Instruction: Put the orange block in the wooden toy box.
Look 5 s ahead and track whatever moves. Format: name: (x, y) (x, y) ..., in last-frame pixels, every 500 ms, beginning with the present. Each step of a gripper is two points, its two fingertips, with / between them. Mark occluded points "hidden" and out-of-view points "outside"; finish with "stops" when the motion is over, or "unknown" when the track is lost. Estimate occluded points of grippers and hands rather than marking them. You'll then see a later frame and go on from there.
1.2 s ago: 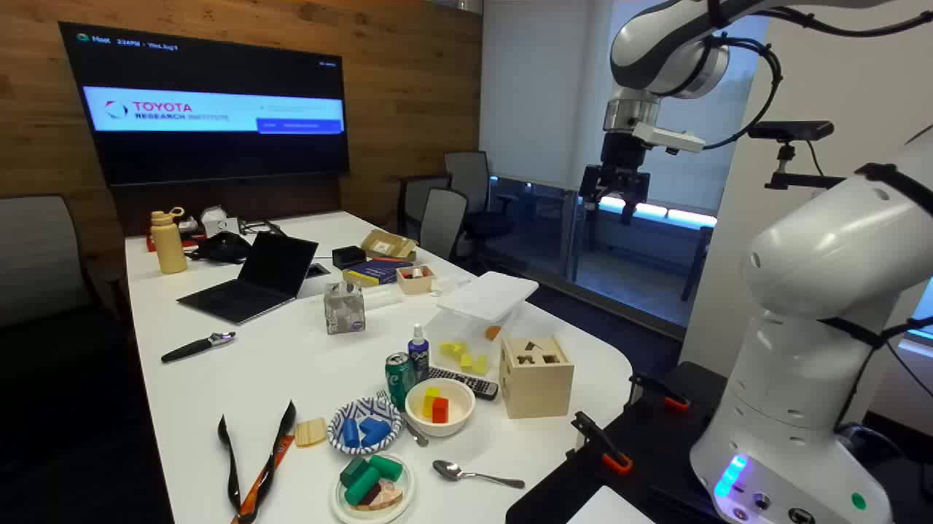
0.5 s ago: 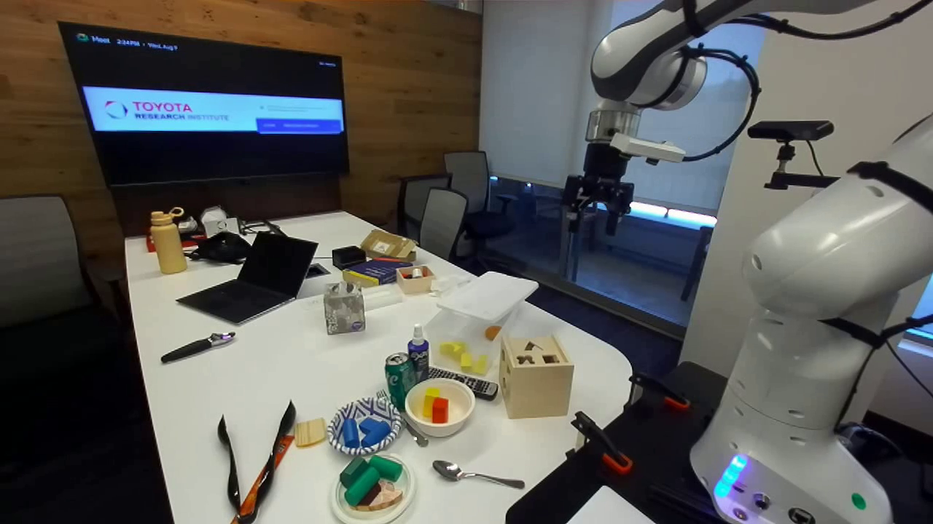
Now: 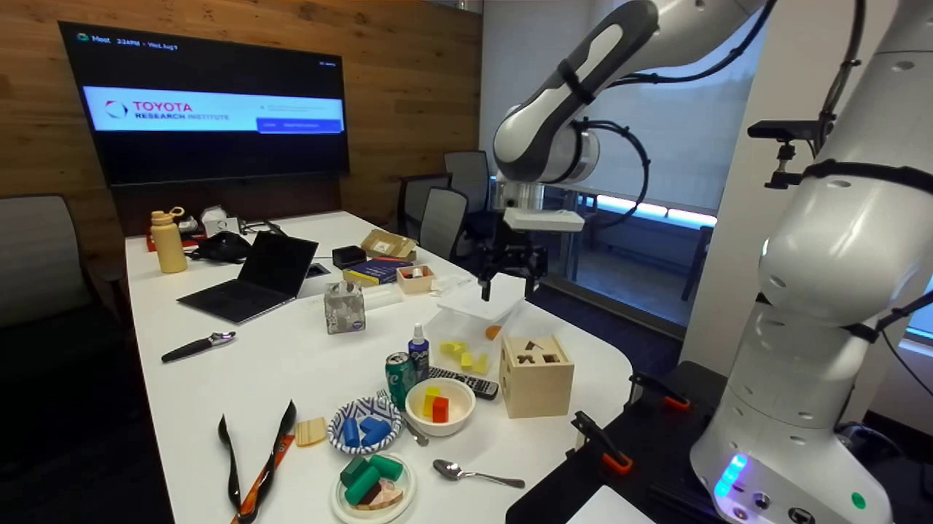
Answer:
orange block: (440, 410) (440, 410) (440, 410) (440, 410) (440, 410) (440, 410) (440, 410) (437, 406) (460, 360) (492, 309) (537, 311)
gripper: (525, 299)/(486, 301) (473, 360)/(431, 360) (476, 380)/(434, 379) (469, 388)/(428, 388) (465, 397)/(425, 396) (463, 401)/(424, 400) (451, 406)/(432, 405) (446, 403)/(432, 403) (445, 352)/(431, 352) (497, 300)/(484, 303) (545, 304)/(532, 306)

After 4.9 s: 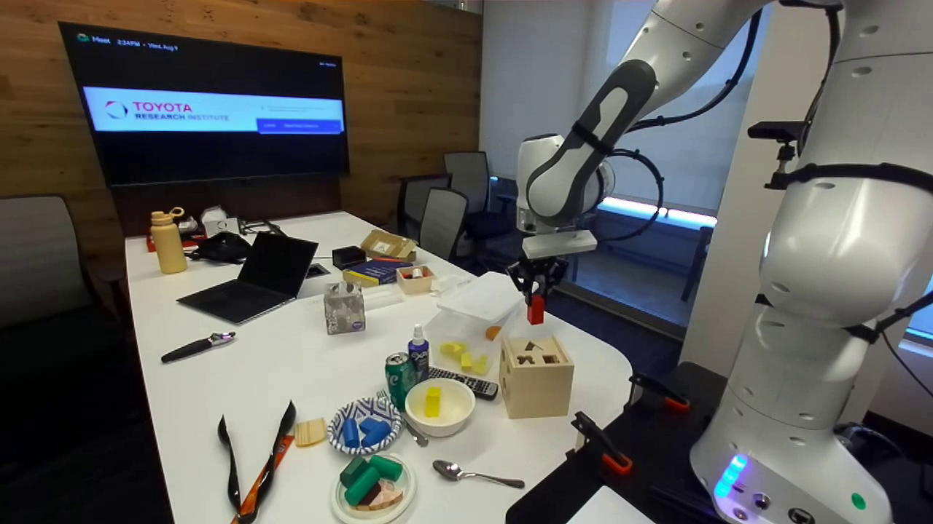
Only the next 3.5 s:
orange block: (535, 309) (547, 326) (552, 333) (554, 340) (553, 346) (551, 353) (551, 363) (550, 368)
gripper: (541, 301)/(528, 304) (555, 319)/(543, 320) (557, 323)/(544, 323) (563, 335)/(550, 334) (560, 338)/(547, 338) (560, 342)/(547, 342) (563, 342)/(543, 343) (558, 331)/(523, 332)

